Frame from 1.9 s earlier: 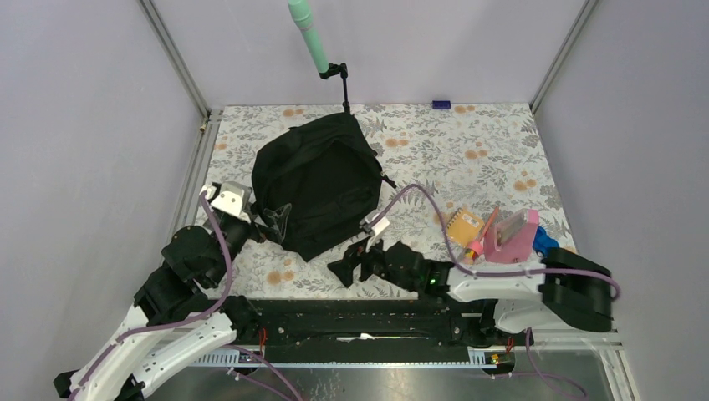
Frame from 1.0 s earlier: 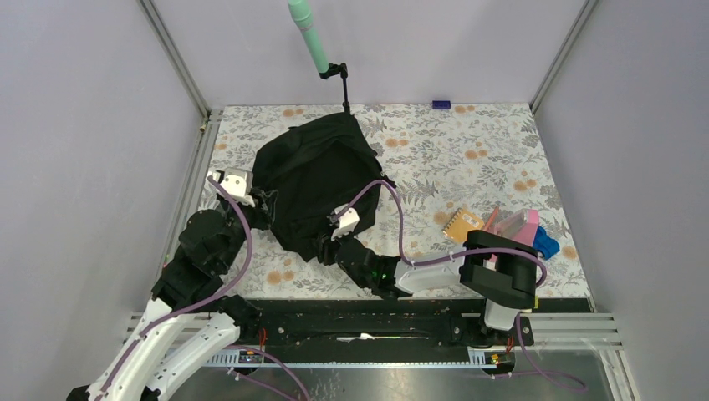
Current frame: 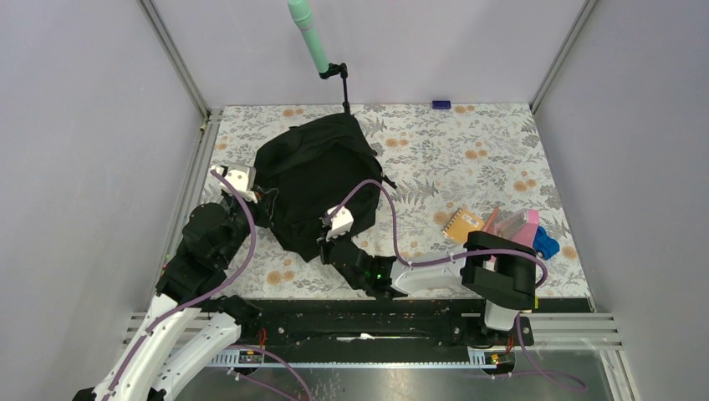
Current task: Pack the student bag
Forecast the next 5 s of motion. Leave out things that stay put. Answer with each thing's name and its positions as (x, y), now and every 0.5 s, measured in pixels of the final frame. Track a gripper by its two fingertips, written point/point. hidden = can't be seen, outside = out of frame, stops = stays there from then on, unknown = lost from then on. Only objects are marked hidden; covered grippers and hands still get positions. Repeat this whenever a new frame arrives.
robot's left gripper: (275, 188)/(277, 188) (275, 187)/(276, 188) (275, 187)/(276, 188) (256, 183)/(289, 192) (244, 169)/(281, 189) (323, 193)/(344, 227) (346, 210)/(363, 243) (338, 201)/(350, 228) (334, 201)/(341, 213) (334, 205)/(335, 207) (333, 206)/(334, 206)
robot's right gripper: (318, 232)/(318, 232) (354, 216)/(354, 216) (382, 202)/(382, 202) (382, 200)/(396, 198) (388, 206)/(418, 201) (393, 210)/(423, 206) (399, 212)/(428, 211) (403, 214)/(432, 214) (404, 213)/(432, 214) (392, 217)/(416, 215) (354, 228)/(370, 231)

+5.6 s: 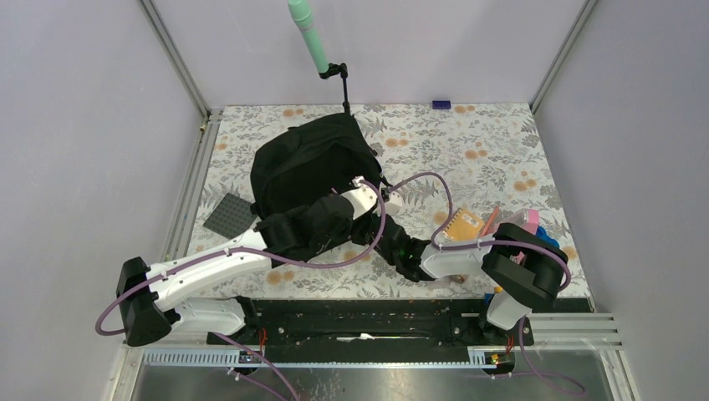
small clear bluish box: (438, 274) hidden hidden hidden hidden (438, 274) hidden hidden hidden (348, 210) (342, 217)
robot's right gripper: (335, 218)/(344, 221) (341, 217)/(341, 217) (356, 230)/(356, 230) (374, 225)/(397, 226) (419, 248)/(450, 248) (421, 269)/(451, 267) (426, 273)/(448, 270) (394, 236)/(411, 232) (344, 214)/(360, 205) (335, 215)/(351, 206) (330, 218)/(346, 209)

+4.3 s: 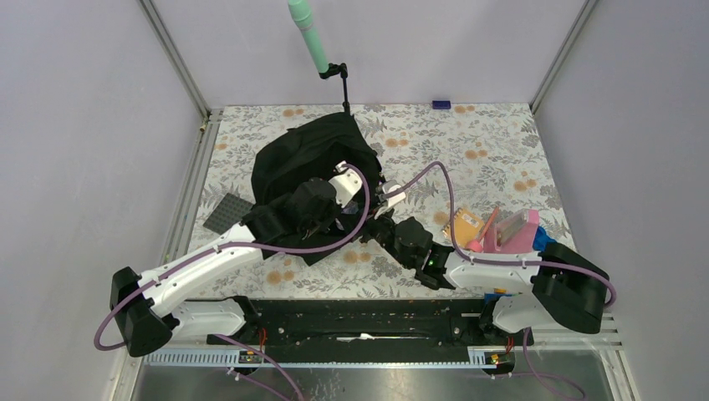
small clear bluish box: (351, 208) (342, 215) (340, 222) (339, 229) stops
pink-capped tube: (466, 261) (466, 261) (466, 261) (466, 261) hidden hidden (466, 261) (463, 258) (457, 251) (452, 240) (399, 213)
robot's right gripper: (338, 213)/(354, 204) (328, 220)/(344, 210) (337, 215)/(354, 208) (334, 214)/(358, 204) (389, 219)/(414, 215) (448, 253)/(478, 262) (455, 257)/(482, 271) (450, 256)/(469, 265) (448, 250)/(463, 257) (442, 240)/(457, 245) (389, 218)/(403, 214)

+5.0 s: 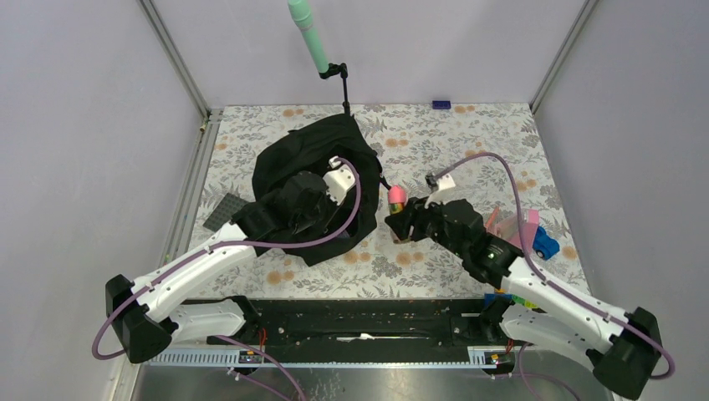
pink-capped tube: (398, 213) (366, 220) (351, 209) (346, 205) (345, 208) (351, 225) (349, 223) (346, 223) (339, 228) (335, 234) hidden
robot's right gripper: (386, 218)/(399, 214) (352, 230)/(364, 221) (335, 212)/(348, 201) (329, 208)/(344, 198) (330, 210)/(344, 201) (327, 212)/(350, 199) (342, 210)/(358, 202) (339, 211)/(354, 205) (331, 207)/(345, 205) (323, 222)/(338, 219) (326, 221)/(353, 215)

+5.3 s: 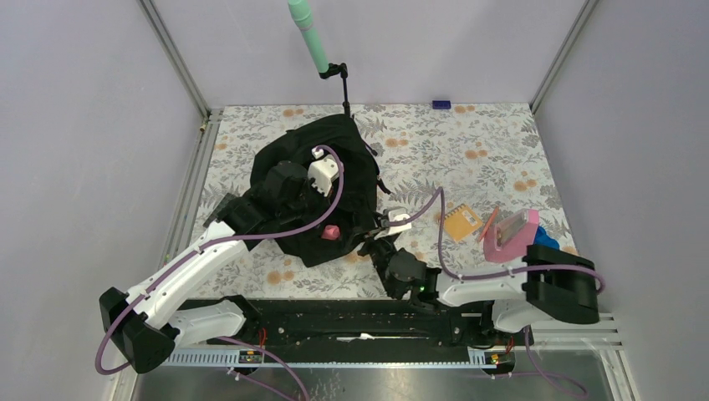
orange pen: (487, 224) (487, 224) (487, 224) (487, 224) (487, 224) (487, 224) (483, 224) (478, 224) (468, 231) (458, 238) (455, 239)
orange spiral notebook: (459, 223) (459, 223) (459, 223) (459, 223) (459, 223) (459, 223) (457, 223) (452, 223) (443, 224) (435, 225) (433, 224)
robot's right gripper: (341, 218)/(372, 211) (413, 211)/(445, 210) (449, 222)/(477, 226) (468, 205)/(494, 213) (483, 214)/(503, 221) (483, 218)/(497, 222) (486, 218)/(491, 220) (478, 219)/(483, 220) (469, 233)/(474, 234) (455, 244)/(462, 245) (453, 247)/(457, 248)

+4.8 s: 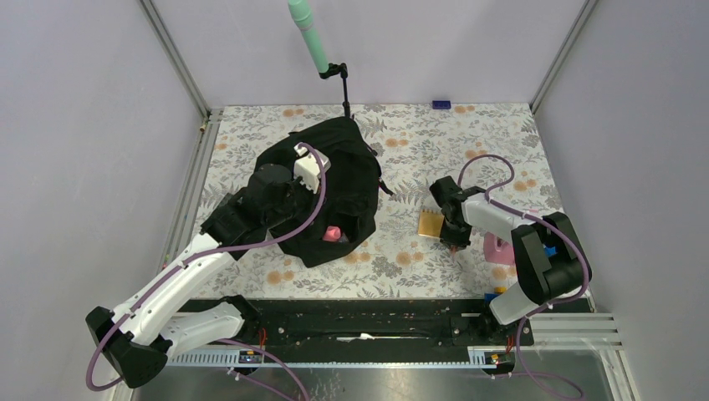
orange pen: (454, 239) (455, 239) hidden (369, 223) (367, 221) (365, 223) (363, 227) (357, 226) (349, 225) (351, 228) (357, 234)
robot's left gripper: (325, 198)/(325, 199) (324, 198)/(324, 198) (323, 197)/(323, 197) (321, 194)/(336, 204) (336, 194)/(353, 206) (354, 200)/(366, 207) (365, 207)/(366, 208) (357, 204)/(358, 205) (355, 206)/(356, 208) (355, 209)/(359, 214) (348, 205)/(364, 225)
robot's right gripper: (451, 247)/(458, 248) (456, 246)/(458, 246) (426, 238)/(428, 238) (383, 247)/(384, 245) (370, 244)/(372, 243) (369, 244)/(370, 243) (367, 244)/(369, 243) (368, 246)/(390, 228) (378, 247)/(401, 230) stops

